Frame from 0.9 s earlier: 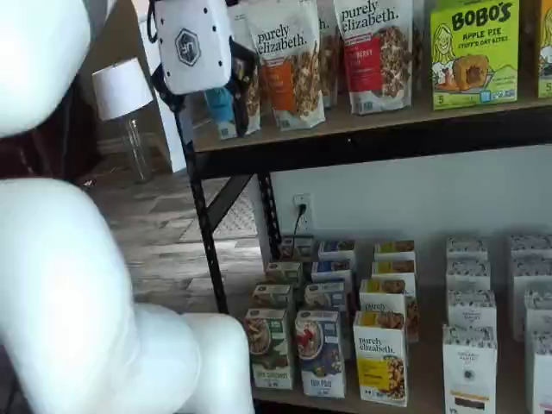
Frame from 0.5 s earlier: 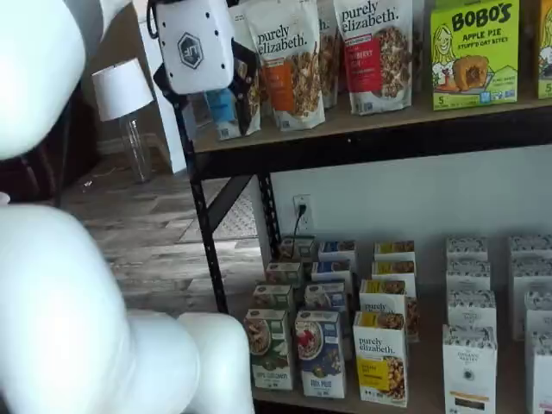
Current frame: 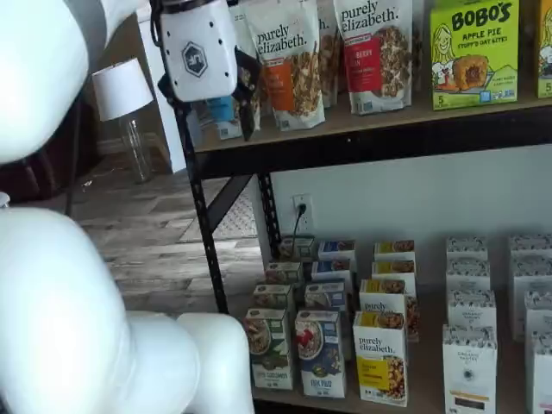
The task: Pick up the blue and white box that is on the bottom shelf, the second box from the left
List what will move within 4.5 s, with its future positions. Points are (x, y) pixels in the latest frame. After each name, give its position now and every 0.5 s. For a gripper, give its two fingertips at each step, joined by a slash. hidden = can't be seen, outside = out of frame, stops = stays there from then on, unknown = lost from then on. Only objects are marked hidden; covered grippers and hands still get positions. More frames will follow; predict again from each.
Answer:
gripper: (196, 137)/(245, 132) (204, 162)/(251, 157) (213, 195)/(257, 192) (221, 221)/(264, 219) (229, 241)/(270, 240) (237, 259)/(276, 259) (242, 274)/(279, 275) (246, 288)/(282, 290) (253, 295)/(288, 296) (263, 300)/(297, 300)

